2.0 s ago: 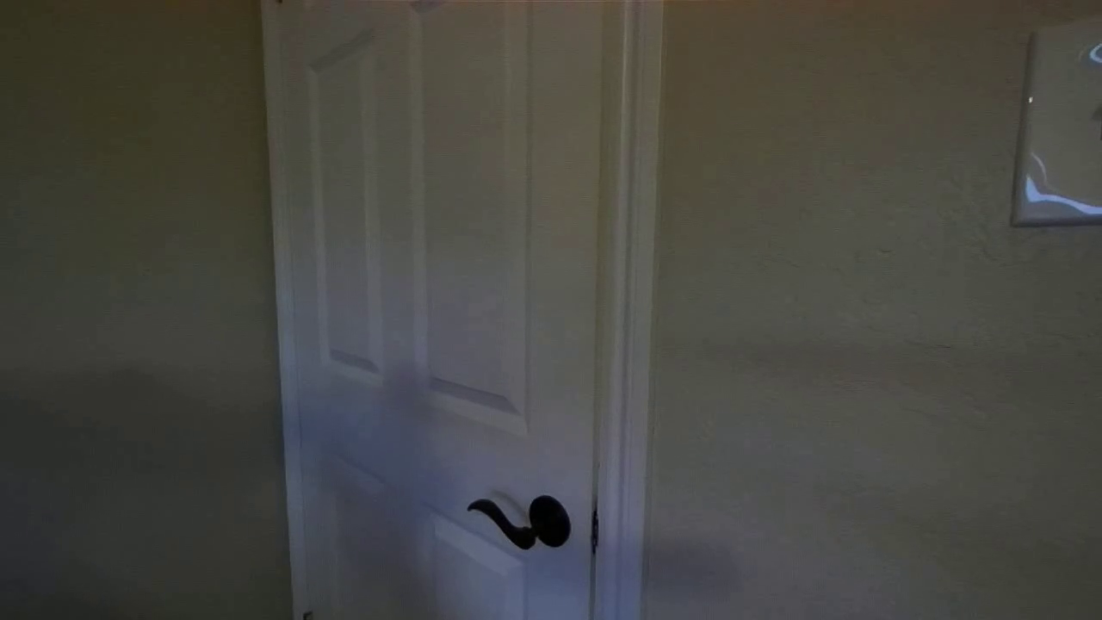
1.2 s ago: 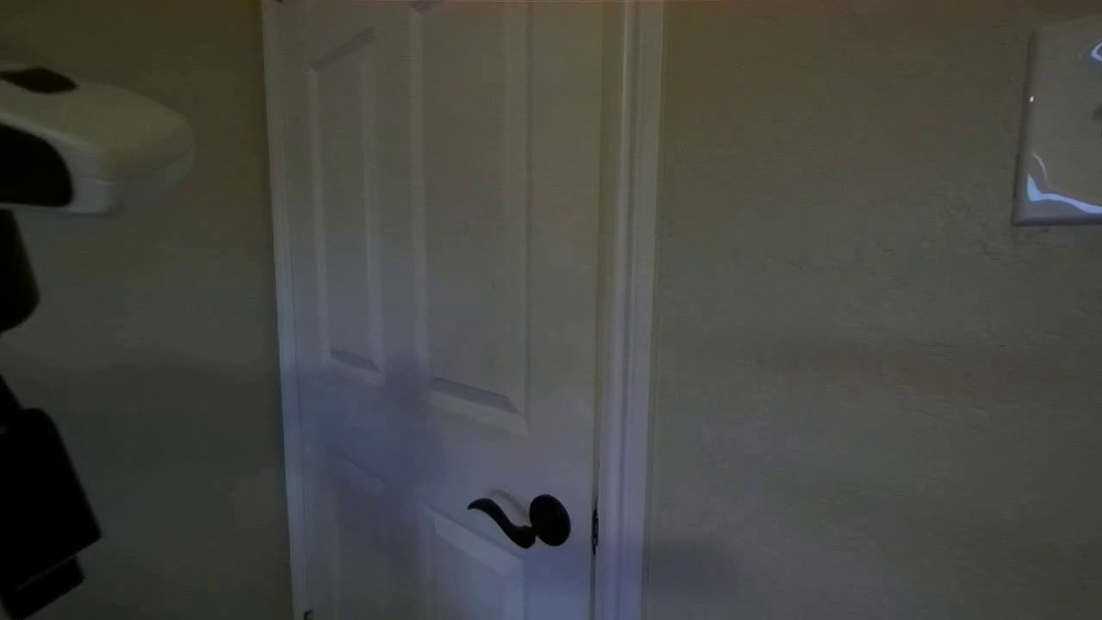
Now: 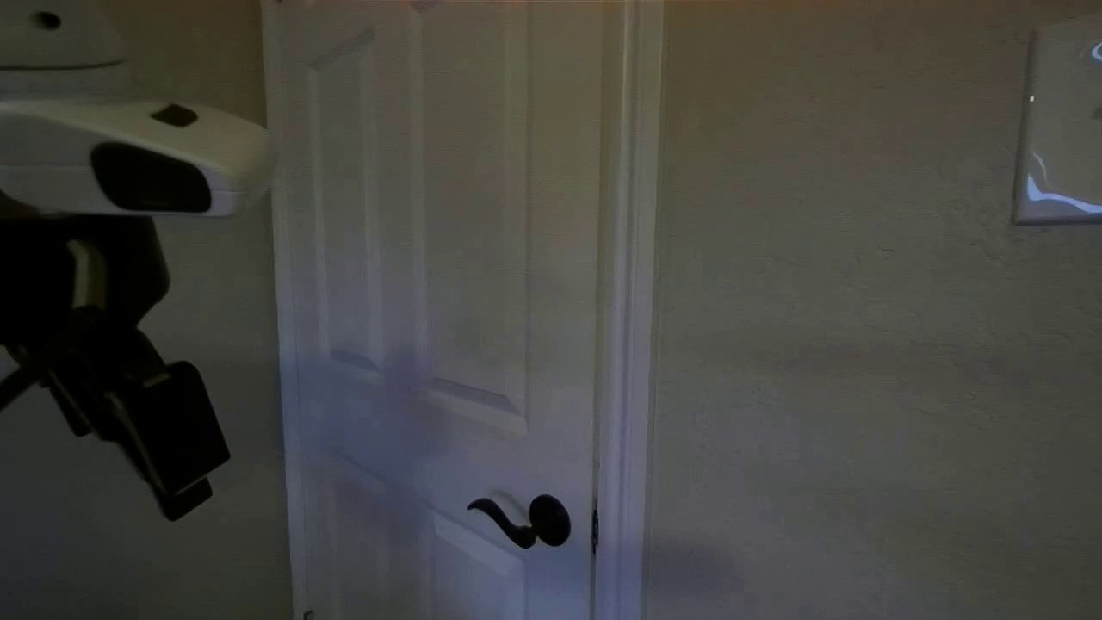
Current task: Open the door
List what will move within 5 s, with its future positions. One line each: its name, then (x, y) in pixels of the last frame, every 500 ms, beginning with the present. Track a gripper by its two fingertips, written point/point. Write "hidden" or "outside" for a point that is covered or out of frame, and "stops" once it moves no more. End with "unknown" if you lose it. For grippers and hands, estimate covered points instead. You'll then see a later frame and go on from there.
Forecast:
gripper: (188, 504)/(104, 431) (188, 504)/(104, 431) (201, 467)/(117, 406) (261, 417)/(197, 369) (357, 428)/(327, 381) (380, 444)/(361, 398) (383, 454)/(369, 406) (414, 515)/(423, 457) (438, 531)/(459, 470) (463, 531)/(477, 490) (480, 515)/(488, 489)

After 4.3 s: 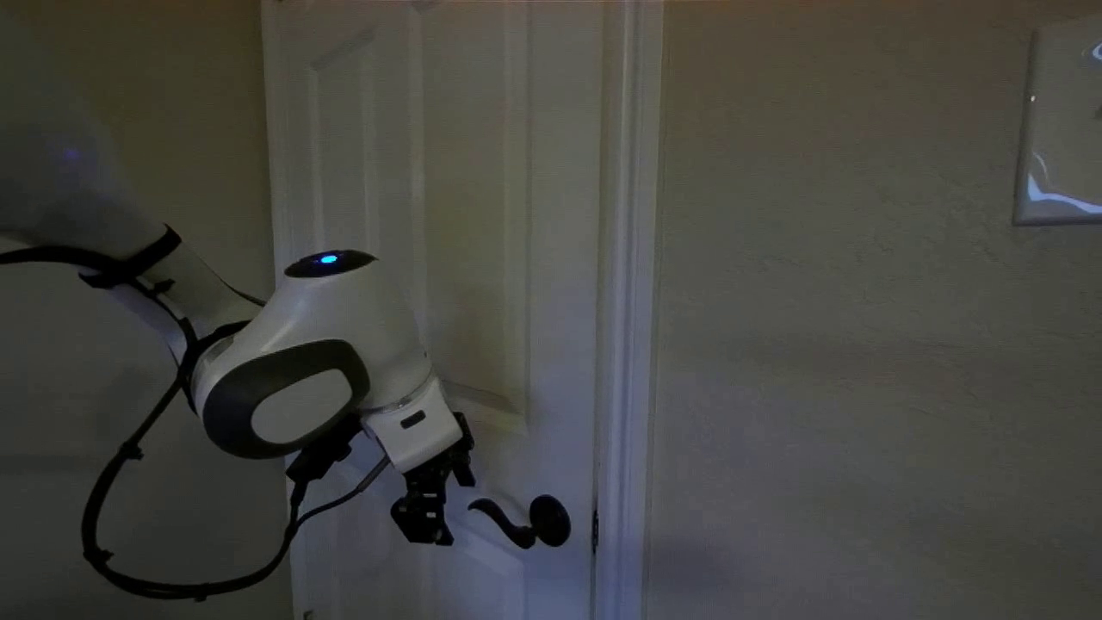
gripper: (448, 540)/(468, 486) (476, 515)/(486, 486) (483, 519)/(490, 495) (486, 522)/(491, 505) (489, 552)/(493, 536) (491, 557)/(494, 541) stops

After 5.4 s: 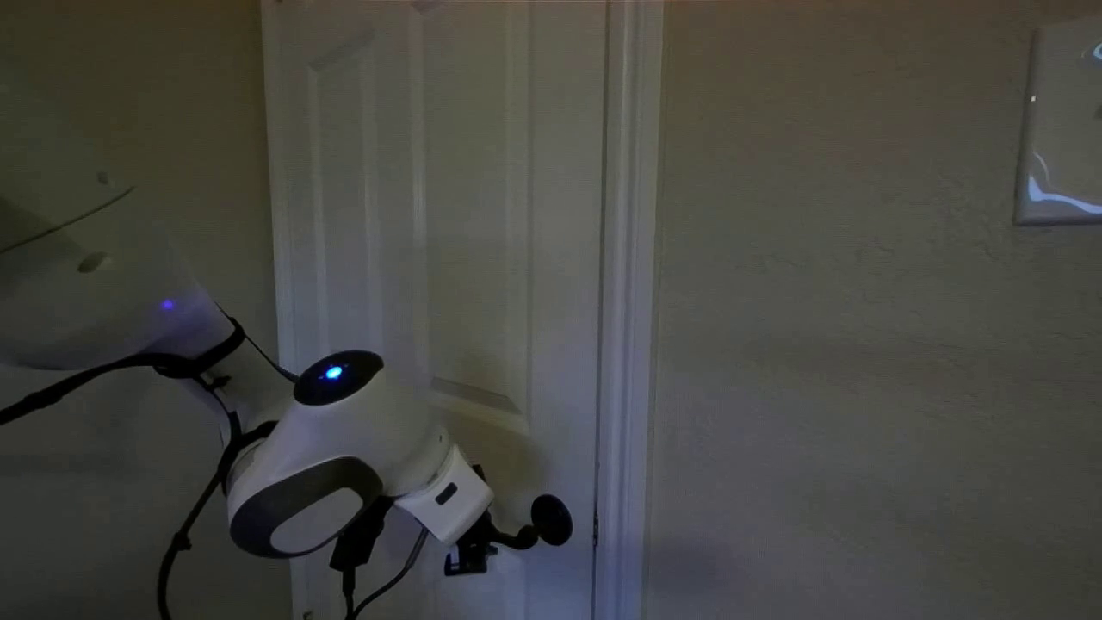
gripper: (492, 555)/(493, 540) (482, 560)/(485, 530) (427, 598)/(438, 530) (438, 553)/(448, 482) (469, 548)/(480, 481) (488, 536)/(495, 483) (497, 532)/(501, 506) (496, 536)/(501, 511) (501, 592)/(506, 565) (488, 610)/(493, 582) (442, 565)/(445, 538)

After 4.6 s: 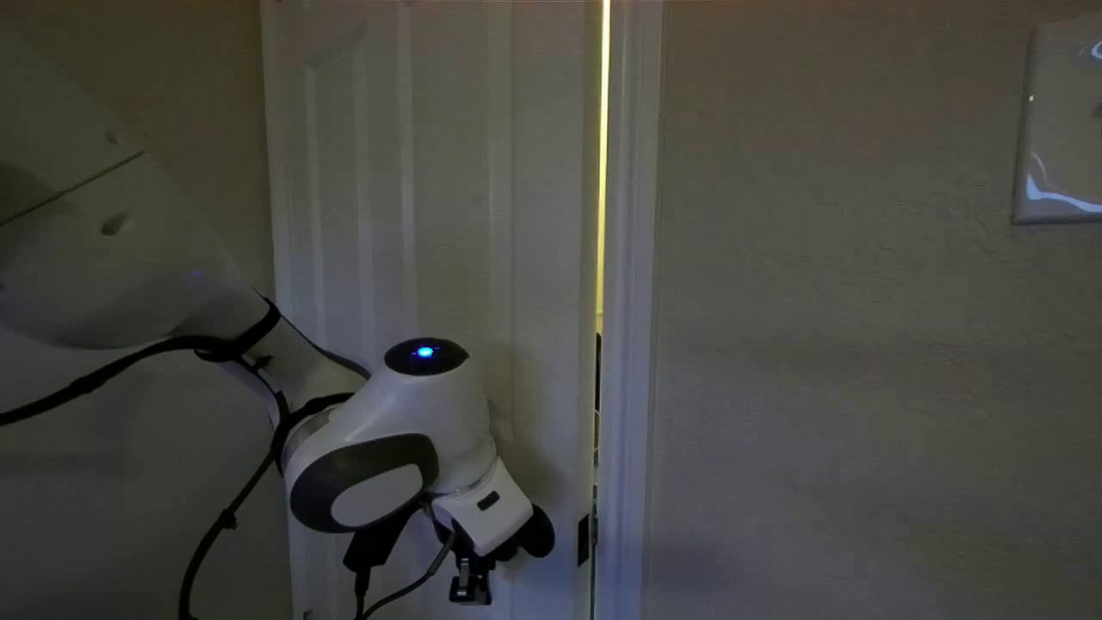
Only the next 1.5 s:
white paneled door with black lever handle: (441, 310) (424, 311) (401, 313) (381, 315)
gripper: (485, 604)/(489, 576) (417, 564)/(421, 537) (318, 557)/(329, 518) (236, 570)/(268, 495)

